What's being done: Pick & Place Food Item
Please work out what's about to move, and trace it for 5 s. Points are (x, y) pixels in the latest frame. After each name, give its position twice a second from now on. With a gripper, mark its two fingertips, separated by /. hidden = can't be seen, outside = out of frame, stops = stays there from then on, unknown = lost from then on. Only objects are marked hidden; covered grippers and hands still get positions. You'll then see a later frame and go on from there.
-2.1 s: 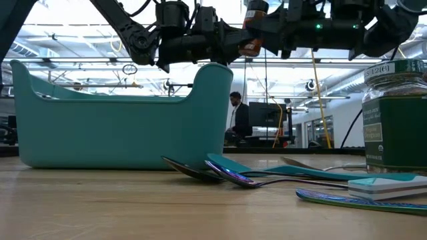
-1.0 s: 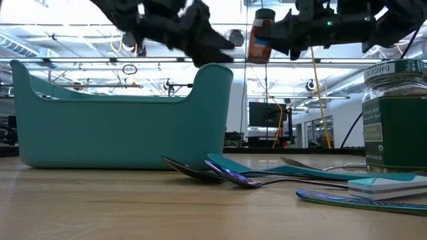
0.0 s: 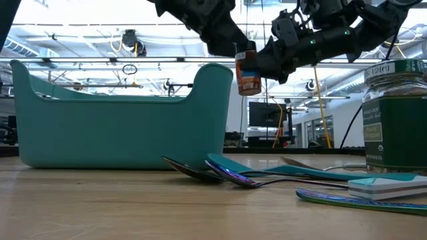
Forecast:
orange spice jar with black lid: (248, 68) (249, 69) (249, 71) (246, 72) (230, 66) (196, 69) (141, 98) hidden hidden hidden hidden
robot's left gripper: (245, 57)/(248, 43) (247, 57)/(249, 41) (251, 70)/(253, 56) (251, 65)/(252, 56) (249, 60)/(250, 52) (199, 58)/(202, 53) (141, 90)/(146, 88) (124, 110)/(129, 110) (124, 113)/(129, 114) (124, 123)/(130, 124) (124, 123)/(130, 124)
robot's right gripper: (241, 68)/(242, 73) (241, 69)/(243, 74) (242, 69)/(243, 74) (242, 71)/(243, 76) (242, 70)/(243, 76) (259, 54)/(259, 70) stops

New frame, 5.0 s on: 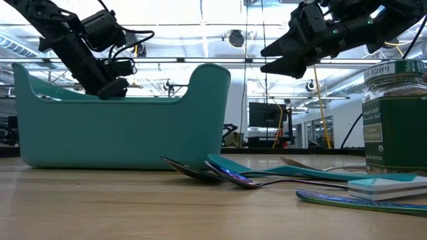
orange taco seasoning packet: hidden hidden hidden hidden hidden hidden hidden (327, 120) (284, 104) (265, 93) (247, 81)
robot's left gripper: (124, 123)/(130, 124) (121, 120)/(127, 119) (123, 99)/(130, 96) (138, 55)/(143, 46) (139, 53)/(144, 46) (139, 54)/(144, 46) (138, 54)/(144, 47) (140, 50)/(145, 42) (171, 48)/(174, 37) (222, 51)/(223, 40) (241, 58)/(241, 47)
robot's right gripper: (261, 54)/(261, 70) (261, 54)/(261, 70) (263, 57)/(263, 72) (291, 8)/(277, 44) (370, 47)/(379, 68) (410, 78)/(420, 88) (408, 84)/(408, 84) (337, 92)/(337, 92) (269, 69)/(269, 69) (256, 58)/(256, 58) (256, 58)/(256, 58)

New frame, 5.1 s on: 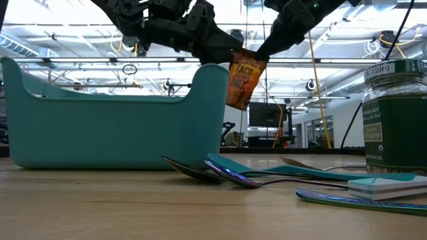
orange taco seasoning packet: (243, 79) (242, 79) (241, 79) (228, 84) (197, 96) (166, 109) hidden hidden hidden hidden hidden
robot's left gripper: (242, 57)/(242, 46) (242, 52)/(242, 50) (241, 52)/(241, 52) (231, 48)/(231, 48) (185, 56)/(185, 56) (163, 81)/(163, 81) (157, 97)/(157, 97) (155, 101)/(155, 101) (144, 95)/(144, 95) (132, 107)/(132, 107) (127, 113)/(127, 114)
robot's right gripper: (256, 58)/(256, 58) (256, 58)/(256, 58) (256, 58)/(256, 58) (259, 56)/(259, 58) (266, 51)/(265, 55) (265, 51)/(265, 54) (265, 51)/(265, 55) (265, 52)/(265, 55) (270, 64)/(269, 66) (269, 63)/(268, 65) (267, 61)/(266, 63)

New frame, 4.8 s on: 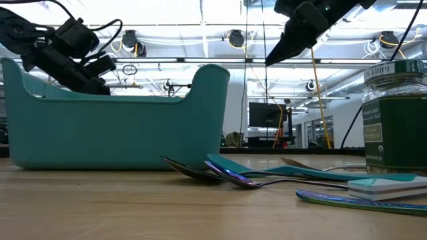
robot's left gripper: (127, 114)/(127, 114) (126, 113)/(128, 113) (128, 111)/(131, 110) (128, 98)/(132, 96) (136, 70)/(138, 63) (139, 33)/(138, 23) (139, 33)/(138, 23) (140, 37)/(138, 26) stops
robot's right gripper: (267, 61)/(267, 64) (267, 61)/(266, 63) (267, 60)/(266, 63) (267, 60)/(266, 63) (262, 55)/(263, 59) (247, 11)/(245, 21) outside outside/(357, 11) outside outside outside

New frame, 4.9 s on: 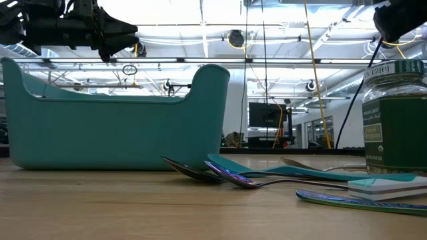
spice jar with white label and lid: hidden hidden hidden (353, 94) (326, 111) (305, 124) (299, 127) (300, 130) stops
robot's left gripper: (140, 39)/(139, 28) (140, 40)/(139, 29) (140, 40)/(139, 29) (140, 39)/(139, 29) (140, 40)/(139, 29) (140, 41)/(139, 31) (145, 51)/(145, 42) stops
robot's right gripper: outside outside outside (363, 64)/(361, 70) (316, 81)/(316, 87) (313, 102)/(310, 107) (307, 103)/(305, 107) (314, 111)/(312, 115) (312, 110)/(308, 116) (340, 99)/(338, 102) (333, 133)/(328, 135)

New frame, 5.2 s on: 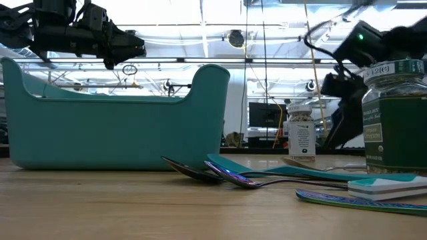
spice jar with white label and lid: (302, 133) (302, 133) (302, 133) (302, 133) (301, 133) (285, 119) (263, 98) (261, 97) (261, 95) (260, 92) (258, 87)
robot's left gripper: (145, 51)/(145, 42) (145, 51)/(145, 42) (145, 51)/(145, 42) (145, 51)/(145, 42) (145, 51)/(145, 42) (147, 43)/(146, 31) (189, 54)/(191, 42) (244, 62)/(247, 50) (262, 71)/(266, 61) (259, 75)/(265, 67) (261, 72)/(266, 63)
robot's right gripper: (330, 144)/(326, 146) (317, 148)/(313, 149) (308, 155)/(305, 155) (304, 156)/(301, 154) (302, 154)/(299, 153) (287, 140)/(287, 141) (257, 114)/(259, 116) (257, 114)/(259, 116) (257, 114)/(259, 115) (256, 110)/(256, 111) (253, 105)/(254, 106)

